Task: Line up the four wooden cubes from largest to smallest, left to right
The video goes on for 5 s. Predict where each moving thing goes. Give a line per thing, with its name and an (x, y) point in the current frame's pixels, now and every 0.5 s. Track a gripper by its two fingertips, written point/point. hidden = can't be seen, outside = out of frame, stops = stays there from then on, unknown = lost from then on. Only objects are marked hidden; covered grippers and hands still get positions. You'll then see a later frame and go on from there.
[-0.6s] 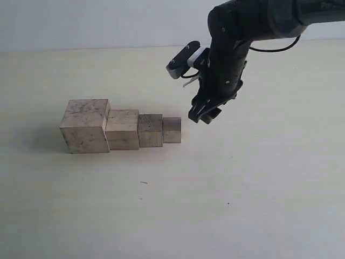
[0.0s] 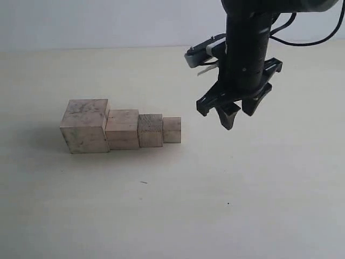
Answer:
robot's right gripper: (225, 127)/(247, 113) (205, 118)/(205, 118) (241, 74)/(242, 74) (296, 19)/(296, 19) outside outside outside outside outside stops

